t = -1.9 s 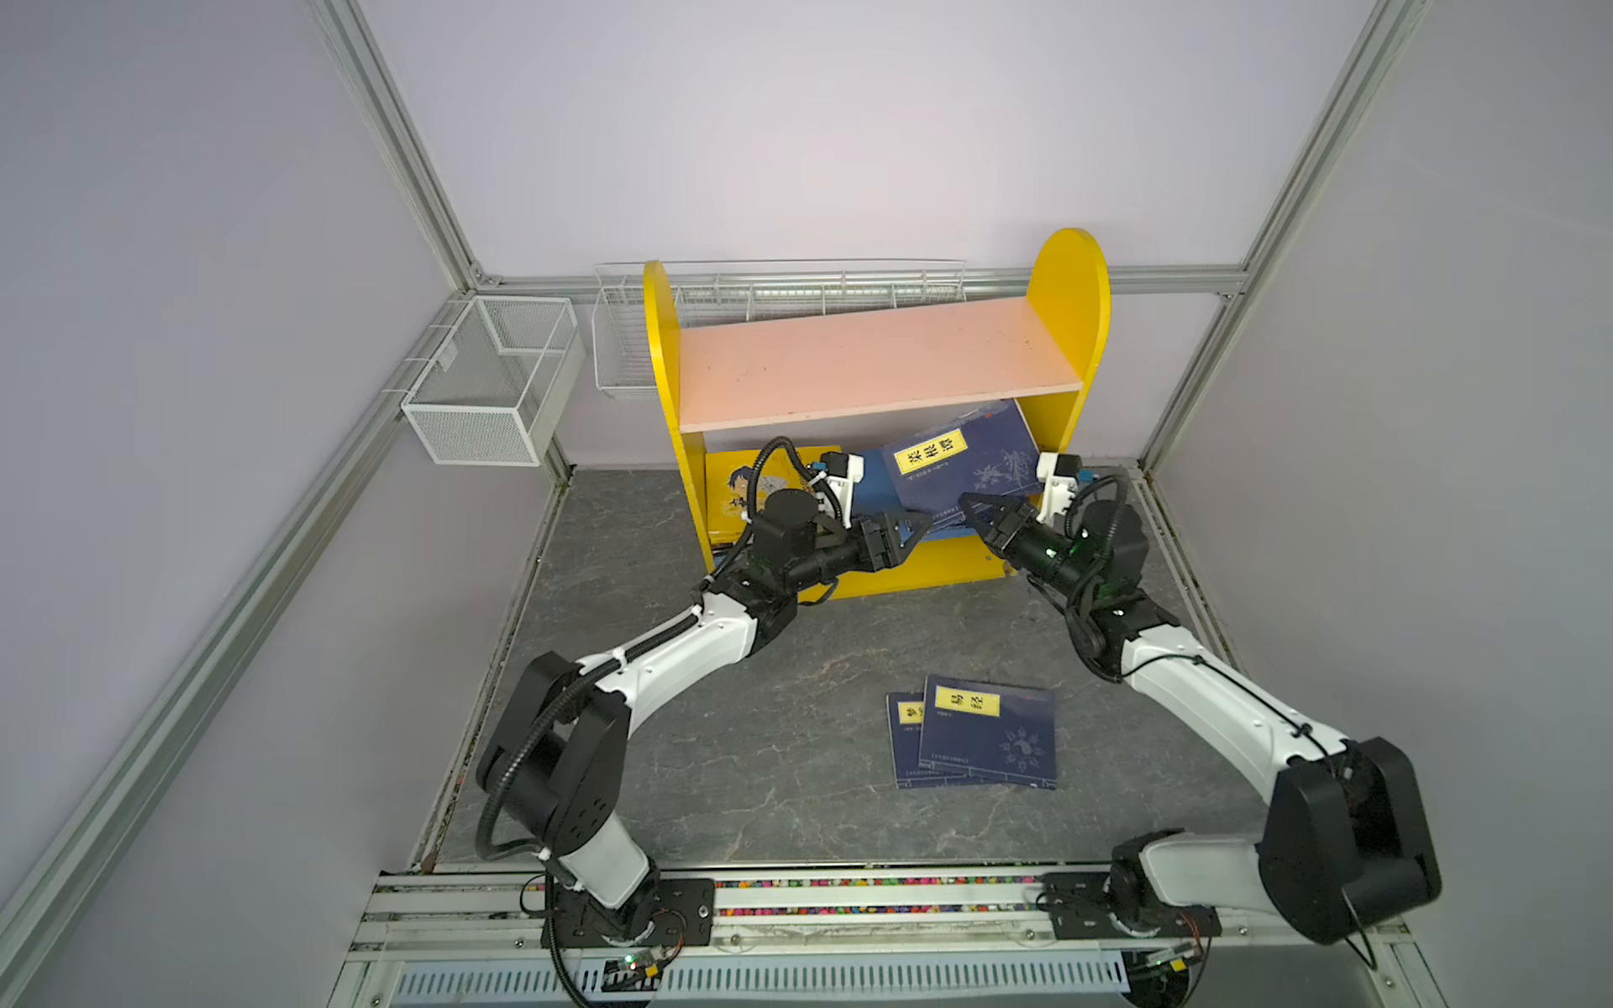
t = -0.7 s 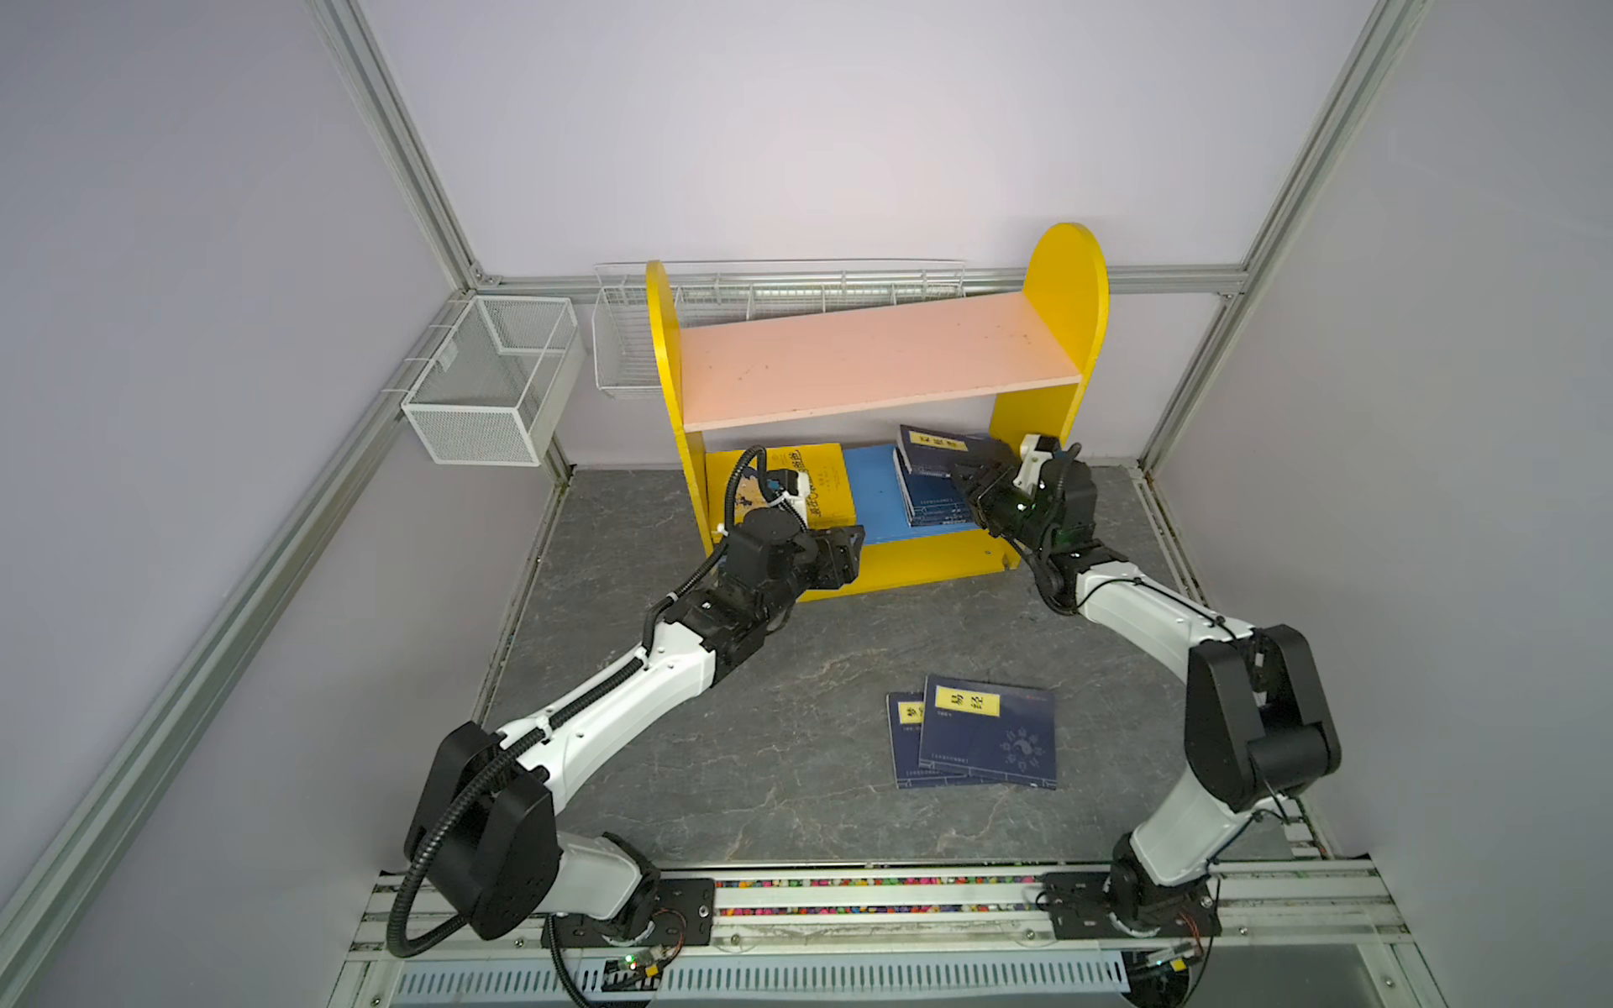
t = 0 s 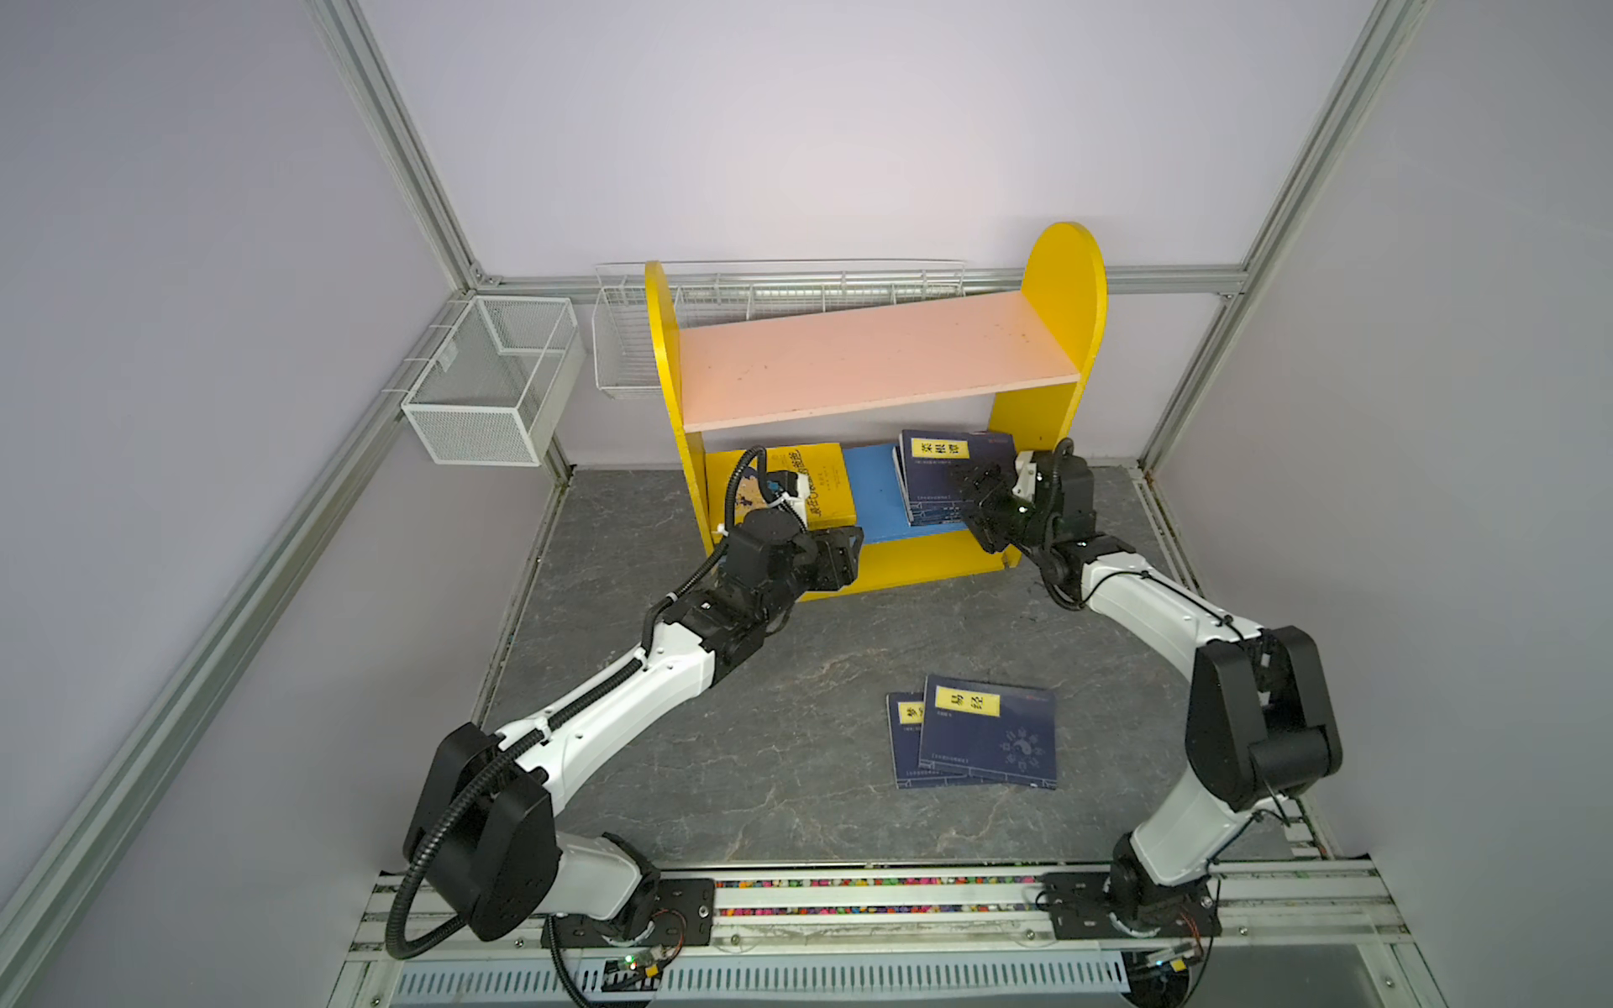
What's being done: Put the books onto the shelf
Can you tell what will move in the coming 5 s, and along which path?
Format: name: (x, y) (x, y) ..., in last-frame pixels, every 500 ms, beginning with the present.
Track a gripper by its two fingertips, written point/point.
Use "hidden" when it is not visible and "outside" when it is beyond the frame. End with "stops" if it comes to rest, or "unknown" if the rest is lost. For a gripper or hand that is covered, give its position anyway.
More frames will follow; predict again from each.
navy book with floral pattern: (988, 728) (988, 728) (988, 728) (988, 728) (988, 728) (988, 728) (988, 728) (988, 728) (988, 728) (979, 713) (962, 684)
left gripper: (862, 527)/(857, 562) (862, 534)/(857, 570) (870, 542)/(862, 577) (875, 545)/(864, 580) (875, 546)/(864, 581) (875, 547)/(864, 582) (875, 550)/(864, 585) (904, 595)/(887, 627) (931, 654)/(910, 681) (926, 677)/(906, 698) (918, 678)/(901, 697)
right gripper: (968, 476)/(965, 507) (973, 481)/(968, 512) (985, 486)/(983, 519) (987, 490)/(984, 522) (977, 498)/(970, 527) (971, 501)/(964, 528) (972, 498)/(966, 524) (995, 567)/(987, 595) (1018, 670)/(1007, 704) (1011, 691)/(1003, 723) (995, 639)/(990, 660)

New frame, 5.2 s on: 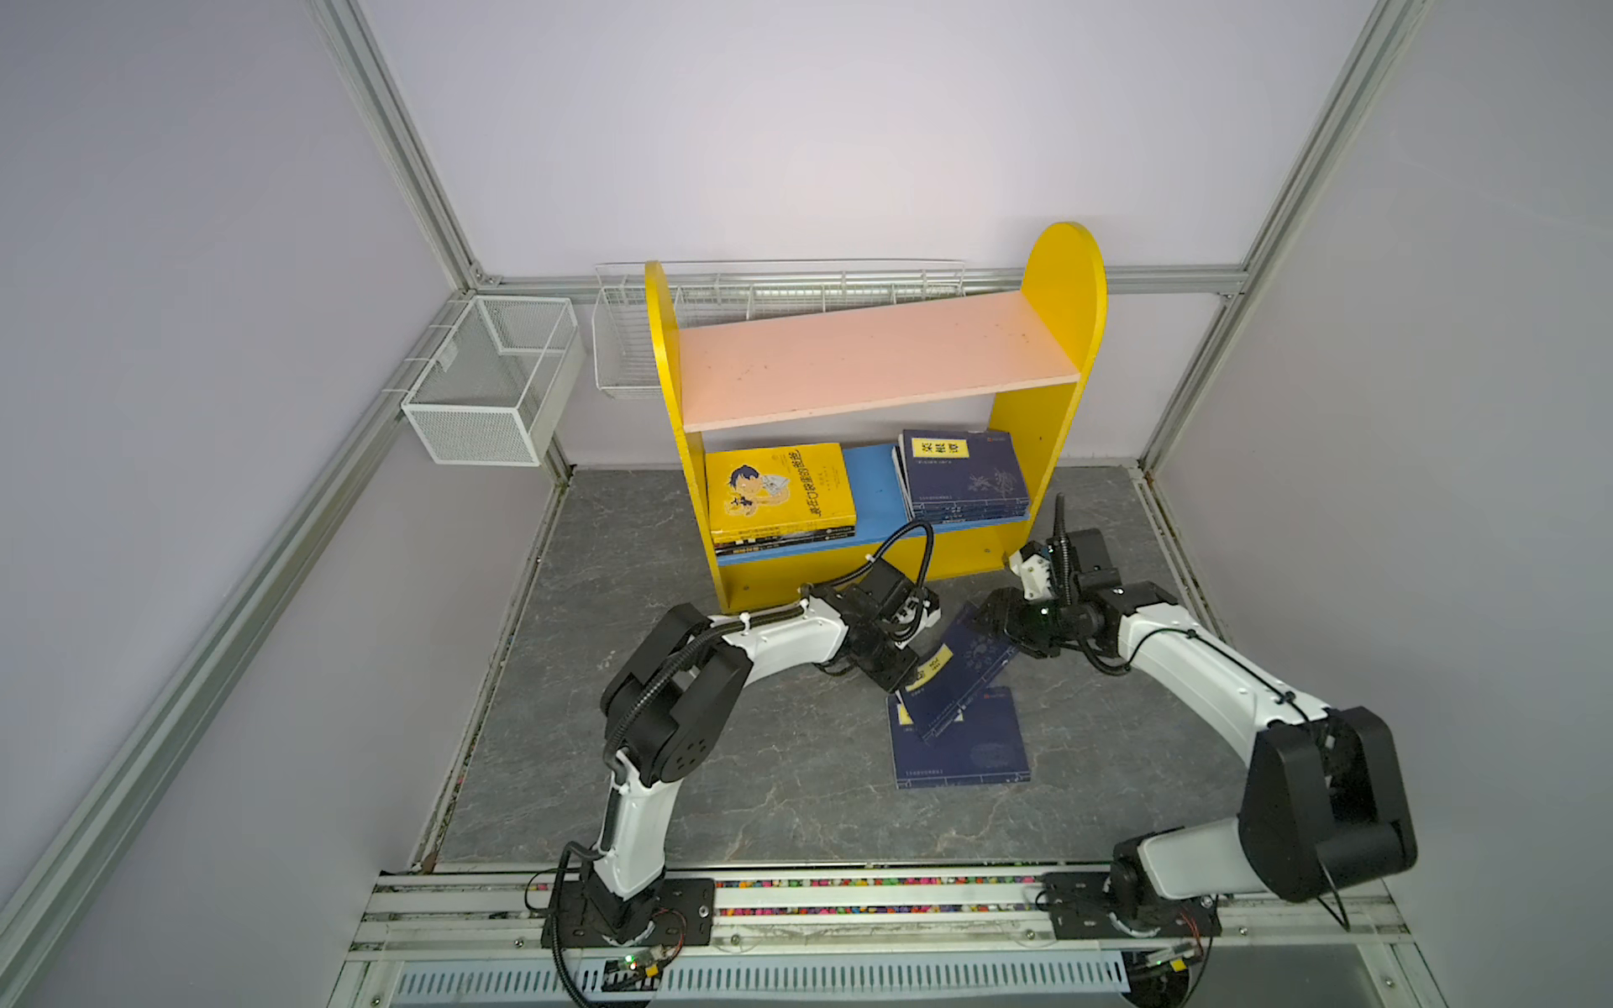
navy book with floral pattern: (955, 670) (946, 628) (937, 592) (935, 583) (941, 540) (940, 521) (927, 505) (925, 509) (939, 489) (962, 459) (967, 452)
left gripper: (915, 675)/(900, 693) (896, 620)/(887, 643) (893, 587)/(888, 612) (899, 592)/(894, 606) (905, 559)/(903, 569) (904, 544)/(901, 554) (896, 529)/(893, 539) (894, 531)/(891, 543) (853, 540)/(853, 562) (808, 549)/(812, 582) (803, 557)/(808, 589)
right gripper: (985, 607)/(983, 622) (981, 577)/(980, 589) (975, 546)/(975, 556) (971, 538)/(971, 548) (950, 540)/(950, 550) (950, 529)/(951, 539) (949, 535)/(952, 545) (944, 533)/(947, 543) (952, 510)/(952, 520) (968, 475)/(965, 486) (969, 470)/(967, 480)

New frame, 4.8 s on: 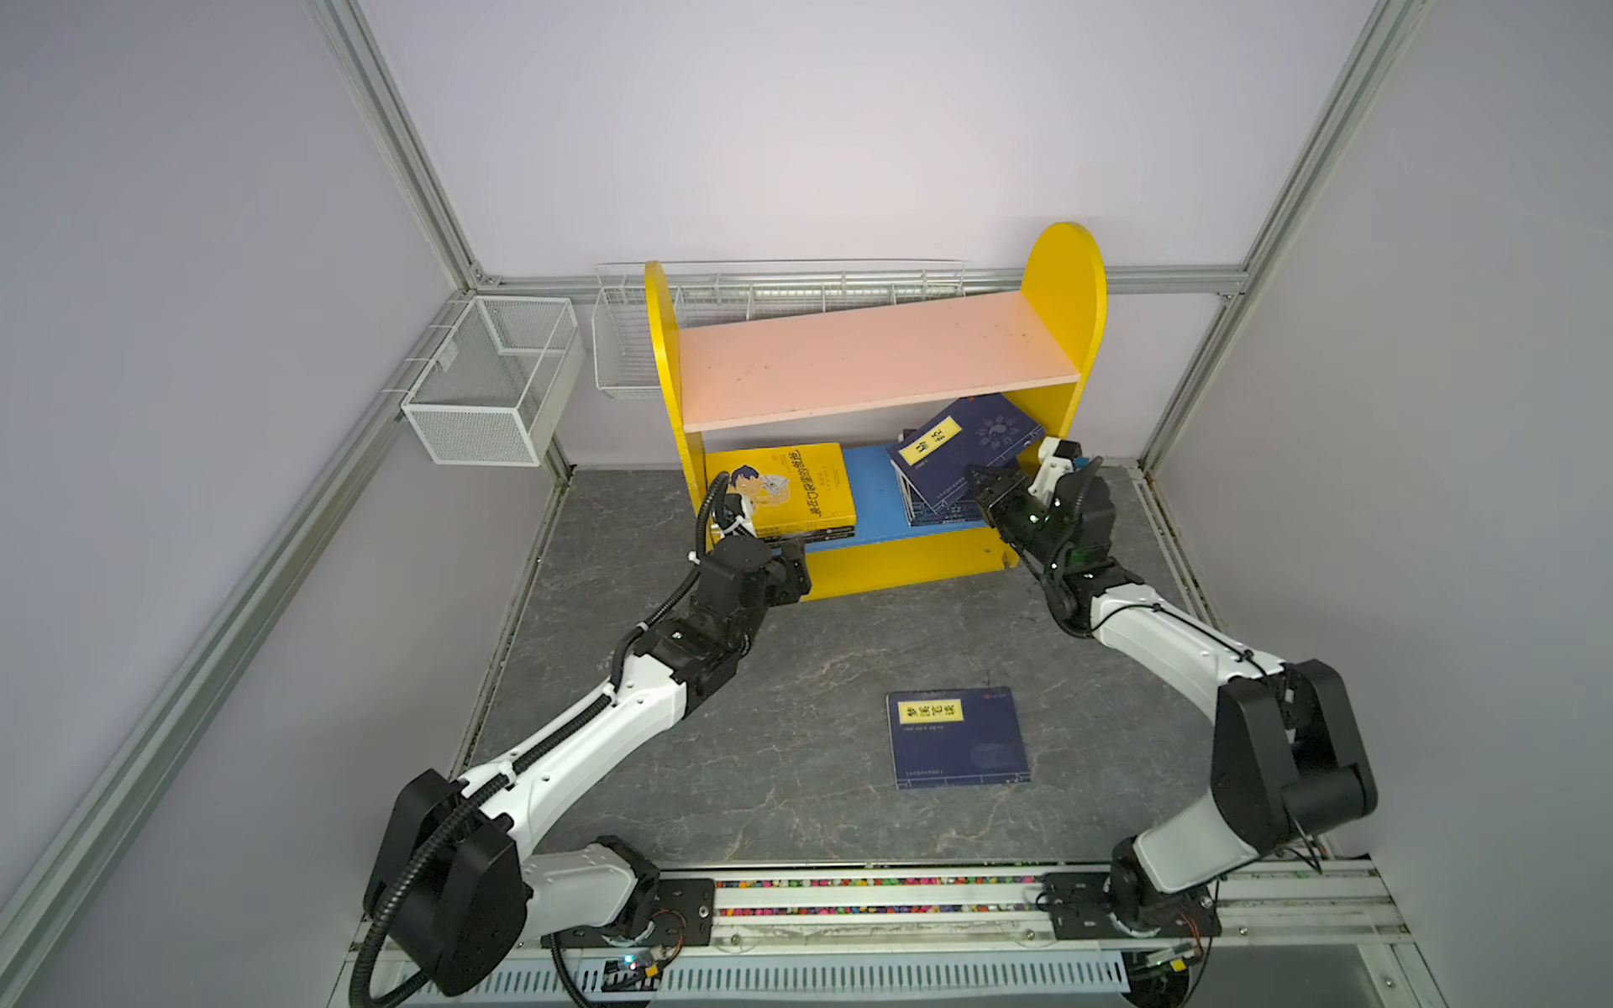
left gripper: (804, 552)/(809, 585) (801, 562)/(806, 595) (799, 565)/(804, 598) (796, 567)/(801, 600) (797, 567)/(802, 600) (800, 567)/(805, 601) (808, 570)/(810, 607) (844, 606)/(835, 645) (902, 688)/(882, 721) (907, 693)/(887, 722) (911, 697)/(891, 723)
right gripper: (970, 469)/(968, 479) (968, 471)/(965, 481) (959, 463)/(960, 481) (948, 460)/(952, 485) (932, 473)/(942, 499) (944, 472)/(949, 499) (959, 476)/(959, 504) (983, 538)/(977, 566) (1011, 708)/(1001, 748) (989, 665)/(978, 700) (967, 621)/(955, 652)

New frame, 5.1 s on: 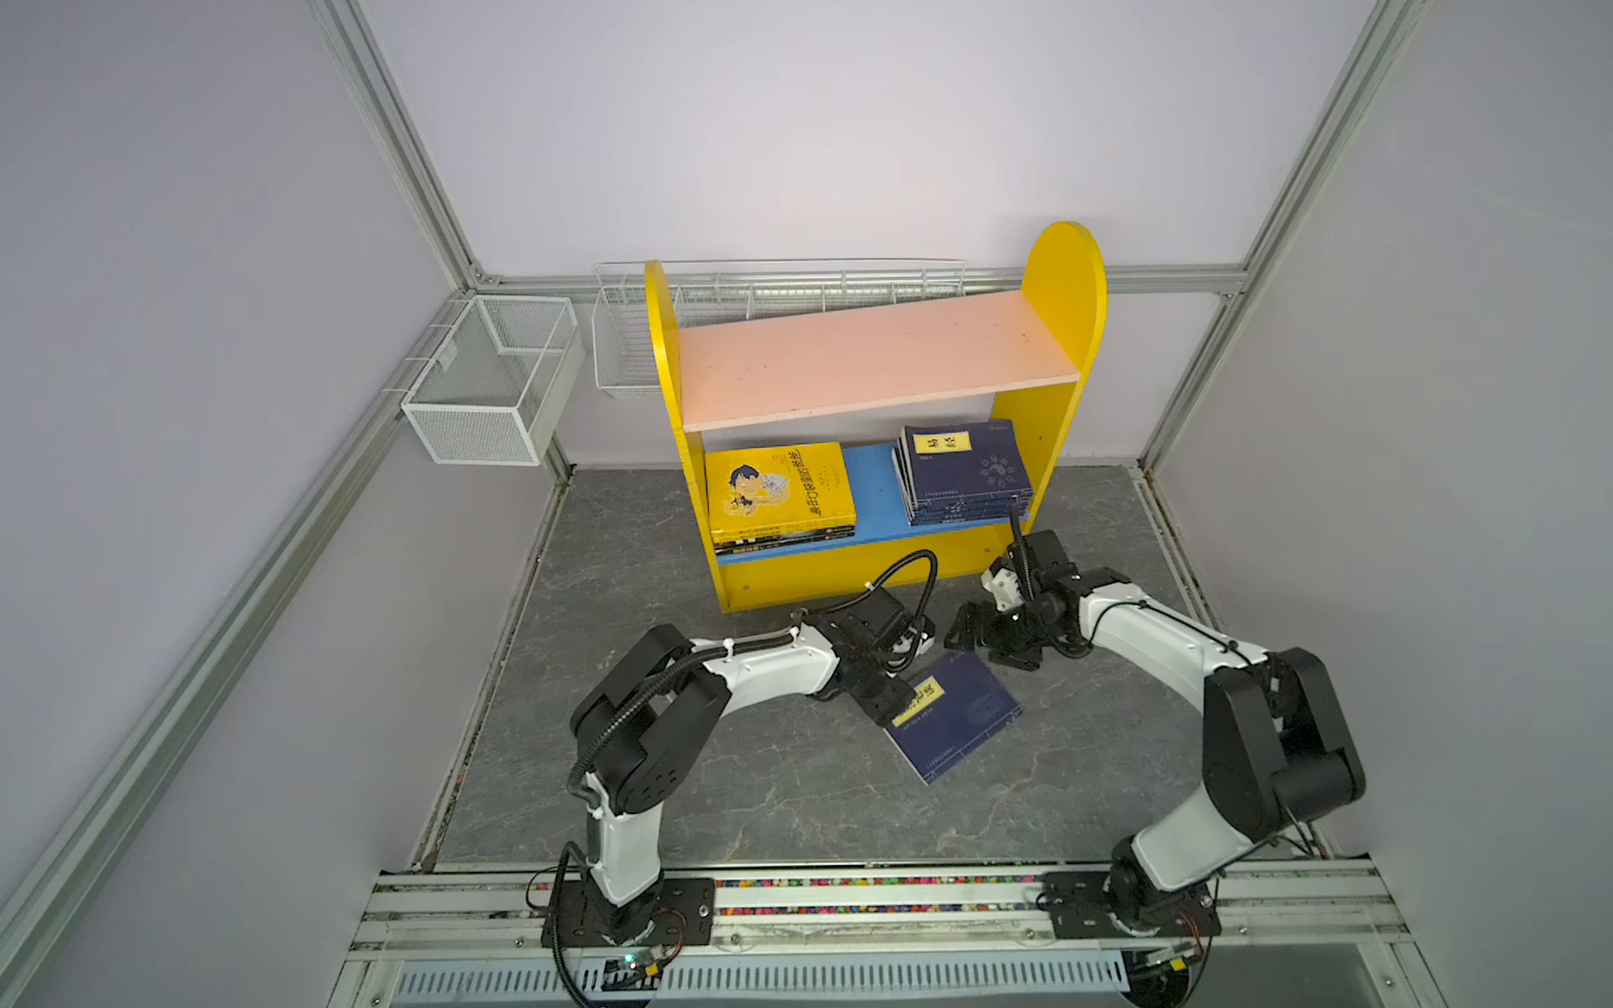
navy book with yellow label: (950, 716) (943, 708) (936, 699) (929, 692) (926, 688) (922, 680) (930, 670) (935, 670) (934, 670) (931, 666) (922, 659)
left gripper: (912, 698)/(892, 723) (912, 696)/(893, 721) (912, 694)/(894, 718) (912, 692)/(894, 715) (909, 690)/(892, 714) (906, 685)/(889, 710) (908, 679)/(889, 705) (896, 671)/(878, 697) (890, 662)/(872, 687) stops

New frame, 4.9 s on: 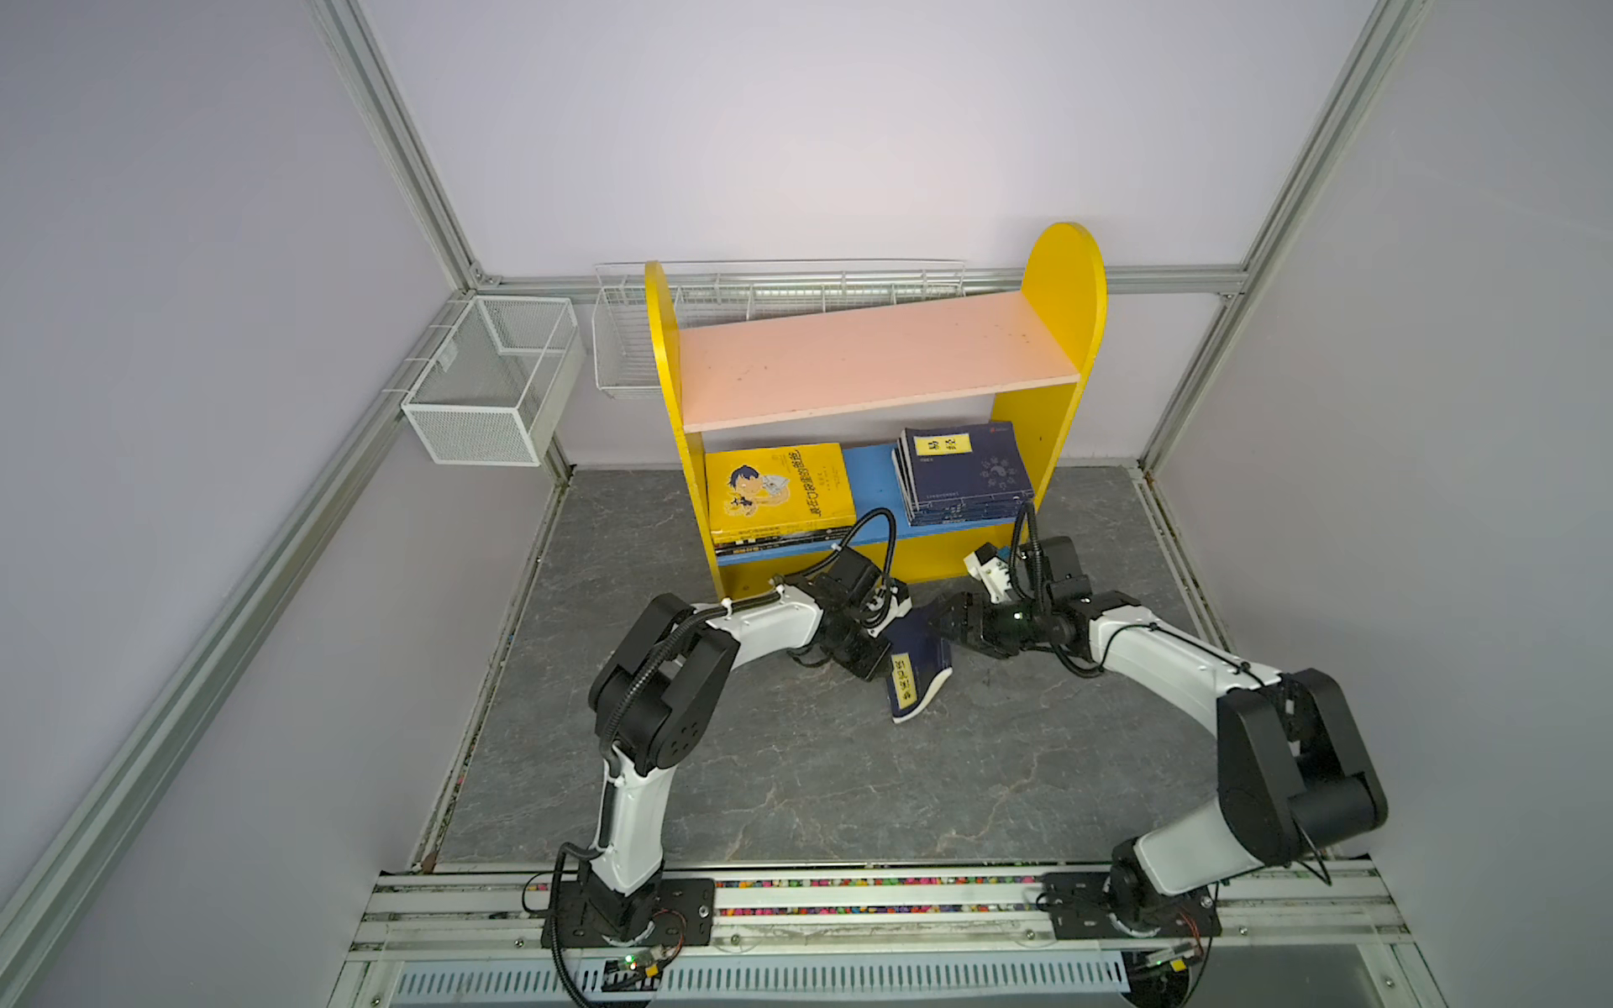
navy book with yellow label: (920, 660) (930, 655) (940, 638) (947, 584) (946, 557) (945, 562) (945, 580) (944, 550) (948, 493) (973, 451) (970, 444)
left gripper: (892, 658)/(875, 680) (887, 658)/(869, 682) (888, 652)/(870, 677) (918, 631)/(906, 649) (929, 605)/(922, 618) (922, 601)/(917, 614) (913, 616)/(908, 629) (886, 582)/(877, 602) (853, 529)/(837, 558) (849, 529)/(829, 562) (844, 537)/(827, 575)
right gripper: (930, 607)/(930, 622) (938, 626)/(936, 639) (949, 633)/(946, 644) (953, 587)/(953, 597) (949, 558)/(949, 568) (952, 559)/(952, 569) (960, 570)/(960, 580) (961, 543)/(961, 553) (962, 492)/(961, 502) (978, 449)/(975, 459) (973, 441)/(970, 451)

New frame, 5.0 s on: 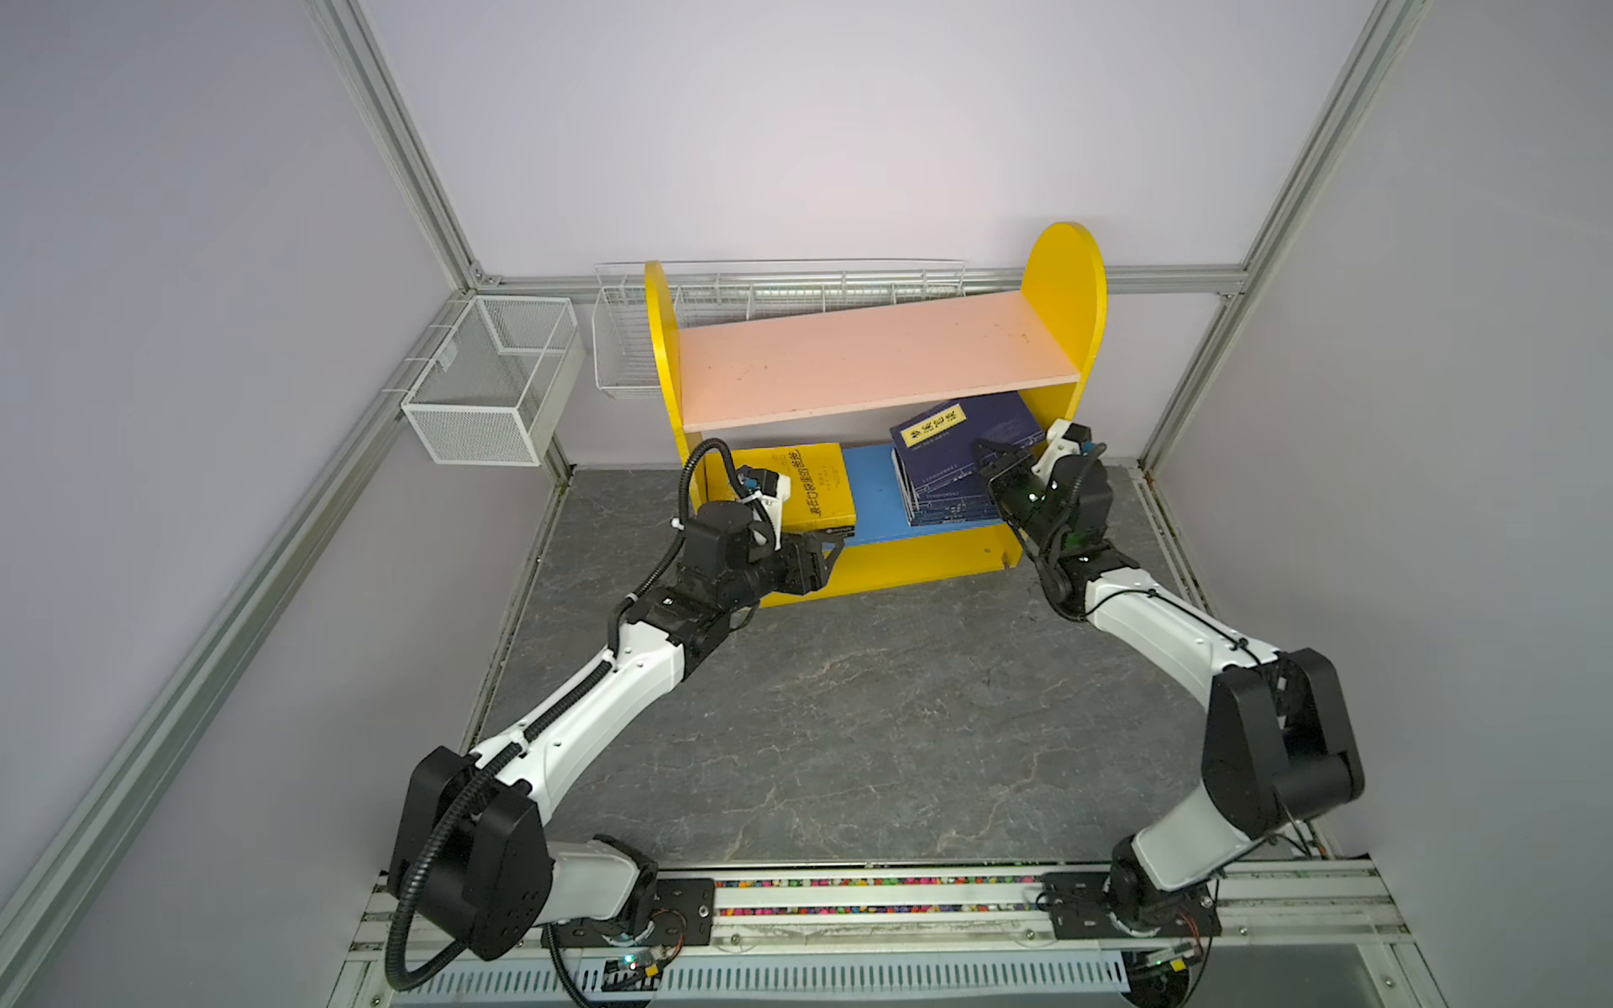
left gripper: (844, 537)/(827, 575) (844, 541)/(827, 579) (847, 544)/(829, 582) (875, 504)/(866, 539) (902, 464)/(902, 496) (894, 469)/(895, 502) (893, 468)/(894, 499) (899, 466)/(899, 496) (906, 466)/(906, 496) stops
right gripper: (973, 441)/(970, 451) (968, 437)/(966, 449) (970, 449)/(968, 461) (965, 456)/(963, 469) (960, 464)/(958, 476) (959, 465)/(956, 478) (958, 466)/(955, 479) (956, 457)/(955, 483) (968, 447)/(968, 490) (967, 448)/(969, 497) (969, 450)/(980, 501)

